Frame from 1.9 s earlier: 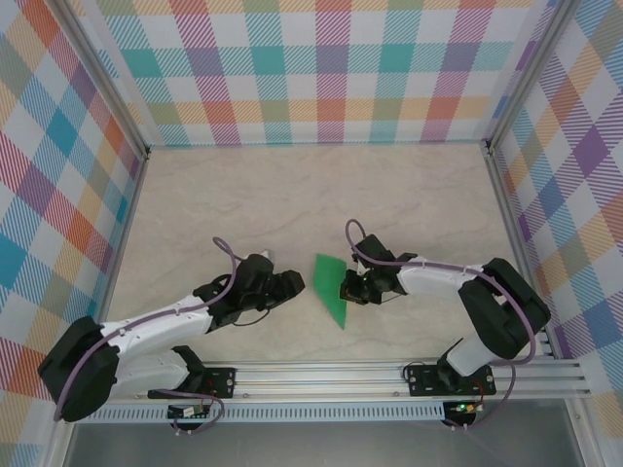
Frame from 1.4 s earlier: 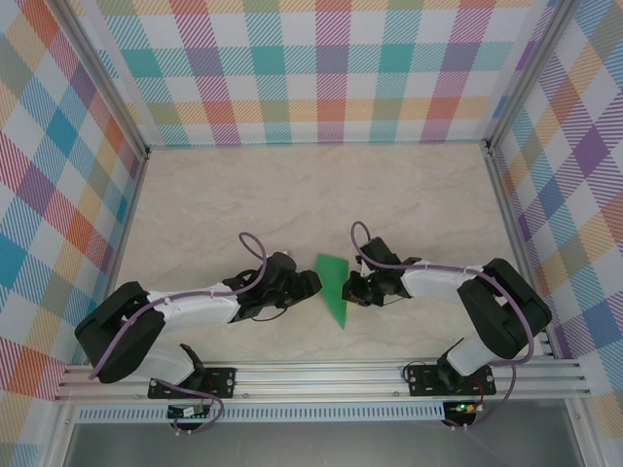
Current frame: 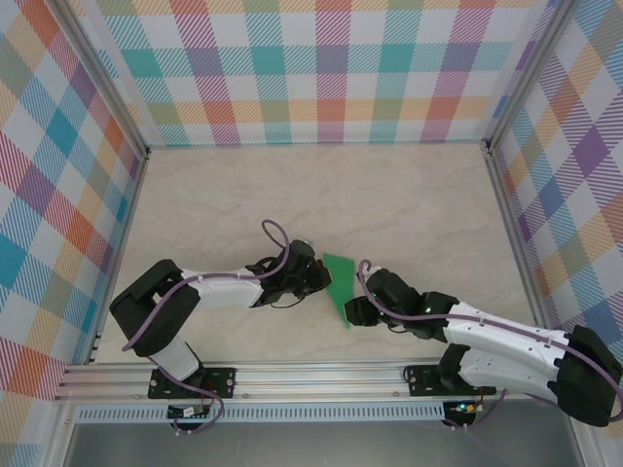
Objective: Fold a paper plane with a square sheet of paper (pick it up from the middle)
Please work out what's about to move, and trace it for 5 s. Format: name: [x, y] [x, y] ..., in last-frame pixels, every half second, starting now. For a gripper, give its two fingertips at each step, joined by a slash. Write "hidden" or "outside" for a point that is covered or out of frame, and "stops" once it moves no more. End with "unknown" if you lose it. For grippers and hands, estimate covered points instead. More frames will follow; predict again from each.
robot's left gripper: [329, 279]/[329, 279] [329, 279]/[329, 279] [330, 278]/[330, 278] [330, 278]/[330, 278] [330, 278]/[330, 278] [324, 278]/[329, 276] [297, 267]/[317, 257] [311, 285]/[328, 277] [331, 278]/[333, 277] stops
robot's right gripper: [348, 308]/[361, 303] [336, 316]/[349, 305] [332, 308]/[343, 299] [337, 303]/[345, 296] [338, 300]/[344, 296] [338, 296]/[338, 296] [333, 306]/[333, 306] [336, 305]/[337, 305] [342, 308]/[345, 306] stops

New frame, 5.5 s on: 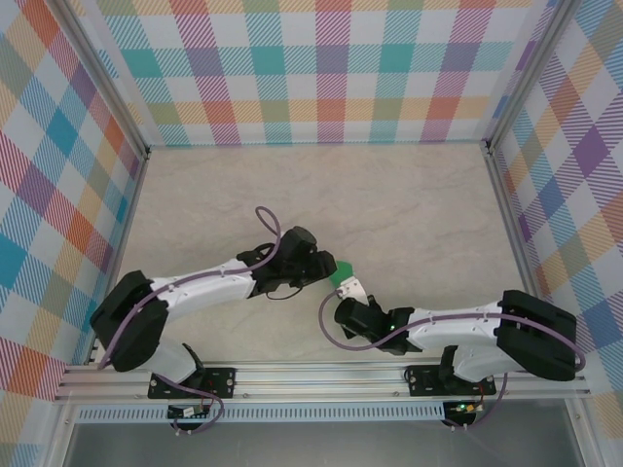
robot's left gripper: [317, 273]/[332, 267] [305, 270]/[323, 262] [312, 277]/[327, 271] [322, 282]/[335, 276] [339, 289]/[350, 285] [347, 291]/[359, 287] [344, 290]/[356, 286] [349, 288]/[361, 285] [351, 287]/[363, 284] [350, 282]/[361, 280] [345, 284]/[355, 280]

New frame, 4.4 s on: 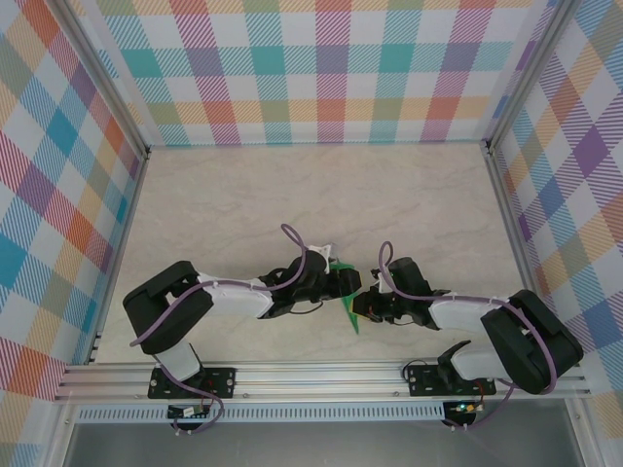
robot's right gripper: [349, 309]/[351, 310] [350, 309]/[352, 311] [352, 308]/[353, 308] [352, 309]/[353, 310] [352, 308]/[352, 309] [352, 309]/[352, 309] [354, 309]/[355, 310] [358, 313]/[361, 315] [360, 318]/[361, 318] [363, 321]/[364, 322] [368, 314]/[371, 316]

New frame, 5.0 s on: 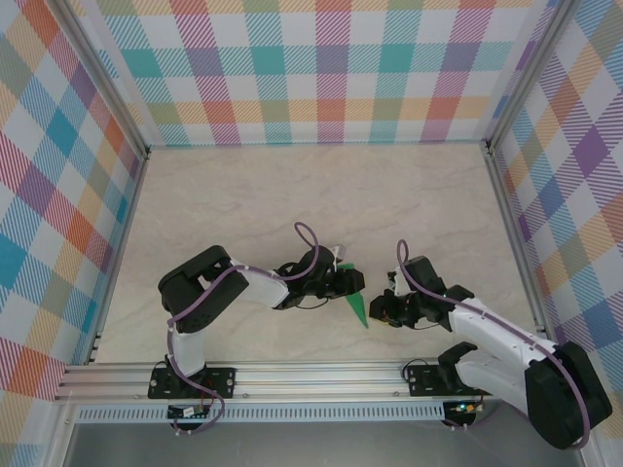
robot's left gripper: [354, 285]/[364, 282] [355, 285]/[365, 282] [355, 285]/[364, 282] [355, 285]/[364, 282] [356, 284]/[365, 281] [356, 284]/[366, 281] [357, 284]/[366, 280] [357, 283]/[368, 280] [352, 279]/[362, 277] [346, 271]/[356, 270] [338, 263]/[348, 261]
robot's right gripper: [368, 315]/[372, 316] [355, 311]/[355, 311] [358, 315]/[358, 315] [366, 324]/[368, 325] [359, 313]/[361, 314] [365, 319]/[367, 321] [356, 302]/[357, 303] [359, 306]/[359, 306] stops

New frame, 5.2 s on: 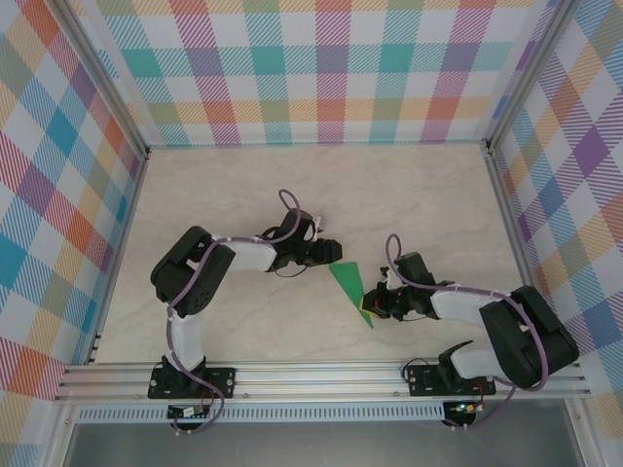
green folded paper: [351, 287] [342, 286] [322, 286] [317, 287] stops
robot's left gripper: [331, 256]/[341, 254] [316, 243]/[327, 241] [307, 265]/[318, 262] [291, 272]/[302, 266] [312, 274]/[322, 270] [312, 281]/[322, 277] stops
robot's right gripper: [361, 309]/[361, 309] [352, 306]/[352, 306] [330, 305]/[330, 305] [323, 306]/[324, 306] [325, 308]/[326, 309] [326, 309]/[328, 310] [327, 317]/[329, 318] [329, 320]/[331, 320] [328, 317]/[330, 318] [336, 328]/[339, 329] [322, 319]/[324, 320]

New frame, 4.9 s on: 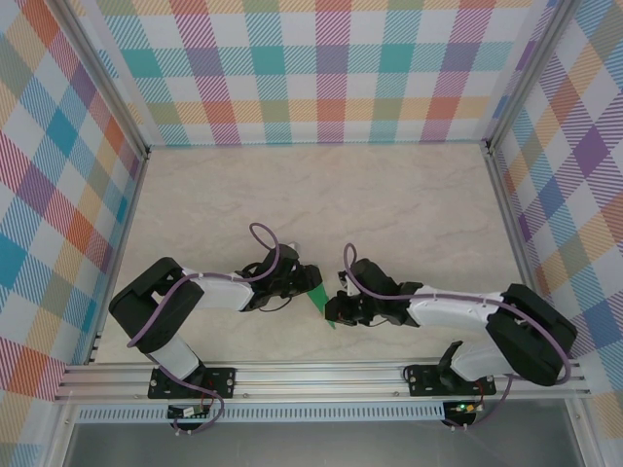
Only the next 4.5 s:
robot's left gripper: [310, 281]/[319, 278] [310, 281]/[319, 278] [310, 281]/[319, 278] [310, 282]/[319, 278] [309, 282]/[319, 279] [307, 282]/[318, 279] [297, 278]/[320, 275] [276, 281]/[306, 276] [290, 277]/[319, 273] [293, 281]/[312, 279]
robot's right gripper: [324, 317]/[326, 317] [326, 327]/[328, 328] [332, 331]/[334, 332] [323, 319]/[325, 320] [325, 325]/[328, 326] [348, 327]/[359, 329] [360, 315]/[388, 324] [358, 313]/[387, 322] [351, 303]/[378, 312] [342, 306]/[371, 313]

